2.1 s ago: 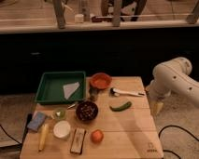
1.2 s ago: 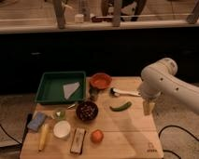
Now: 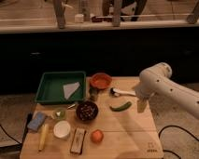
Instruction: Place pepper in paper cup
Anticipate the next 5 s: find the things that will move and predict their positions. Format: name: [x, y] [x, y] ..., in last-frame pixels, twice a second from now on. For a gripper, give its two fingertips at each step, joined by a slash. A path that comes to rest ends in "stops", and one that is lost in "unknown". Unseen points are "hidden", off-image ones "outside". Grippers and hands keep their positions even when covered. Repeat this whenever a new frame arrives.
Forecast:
robot's right gripper: [139, 113]/[132, 92] [135, 113]/[129, 93] [133, 113]/[126, 94] [131, 114]/[124, 95] [129, 114]/[122, 96] [128, 115]/[120, 98] [127, 116]/[119, 99] [126, 117]/[118, 100] [125, 117]/[118, 100] [123, 116]/[117, 102] [121, 111]/[119, 107]

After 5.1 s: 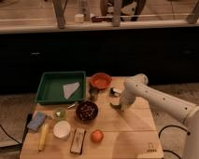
green chili pepper: [121, 106] [121, 103] [119, 101] [118, 100] [118, 100] [116, 101] [113, 102] [106, 105] [99, 108] [92, 110] [85, 114]
robot's right gripper: [121, 110]/[120, 107] [120, 106]/[119, 105] [119, 104]/[118, 102] [119, 104]/[118, 102] [119, 103]/[117, 101] [117, 104]/[116, 102] [114, 105]/[113, 103] [109, 106]/[107, 104] [104, 108]/[102, 106] [95, 110]/[93, 109] [86, 114]/[84, 112]

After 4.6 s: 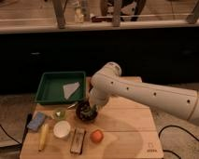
green chili pepper: [91, 111] [83, 115] [75, 118] [69, 122] [66, 124] [63, 127] [62, 130] [61, 132] [60, 133] [59, 134] [59, 134]
robot's right gripper: [94, 111]/[92, 110] [85, 115]/[83, 113] [78, 118]/[75, 117] [73, 121]/[71, 120] [70, 123]/[67, 122] [67, 126]/[64, 125] [65, 130]/[62, 129] [64, 132]/[61, 131] [62, 133]/[59, 133] [61, 134]/[58, 134] [60, 135]/[56, 135]

